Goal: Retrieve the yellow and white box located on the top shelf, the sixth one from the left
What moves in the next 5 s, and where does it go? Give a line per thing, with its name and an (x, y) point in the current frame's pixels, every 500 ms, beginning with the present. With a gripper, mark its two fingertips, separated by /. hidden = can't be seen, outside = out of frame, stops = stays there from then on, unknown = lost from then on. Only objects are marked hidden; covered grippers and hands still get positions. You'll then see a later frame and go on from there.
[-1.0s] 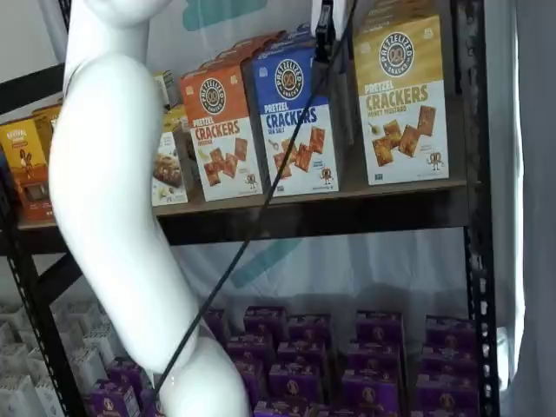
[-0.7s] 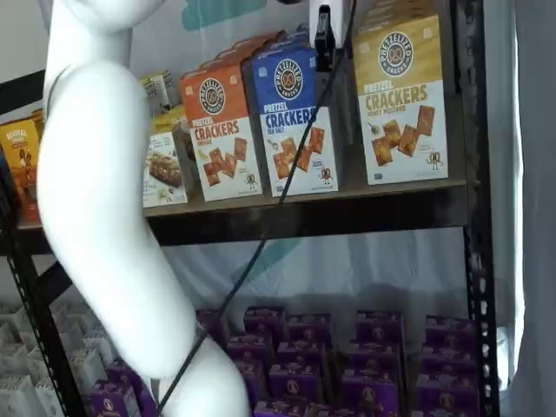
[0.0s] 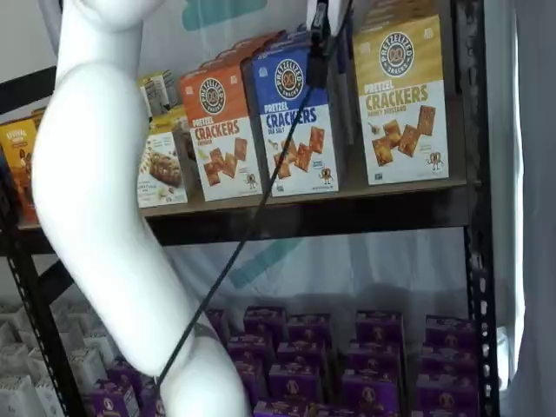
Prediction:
gripper: (317, 83)/(329, 53) (328, 60)/(340, 17) (349, 60)/(357, 15) (365, 56)/(370, 17) (372, 53)/(377, 16) (379, 56)/(381, 21) (378, 59)/(381, 29) (380, 63)/(382, 39) (381, 58)/(384, 39) (381, 59)/(383, 39) (378, 61)/(380, 44)

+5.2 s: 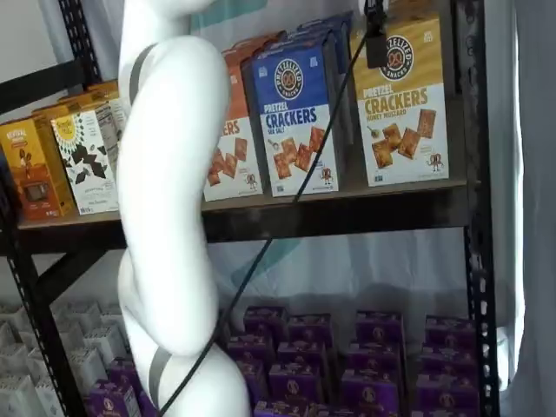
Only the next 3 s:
yellow and white pretzel cracker box: (401, 102) (401, 103) (400, 104) (397, 102) (387, 105) (368, 114) (352, 122)
gripper: (378, 62)/(380, 44) (378, 62)/(380, 45) (377, 58)/(379, 44) (376, 55)/(377, 41) (360, 58)/(363, 44) (341, 65)/(346, 51) (313, 76)/(320, 63)

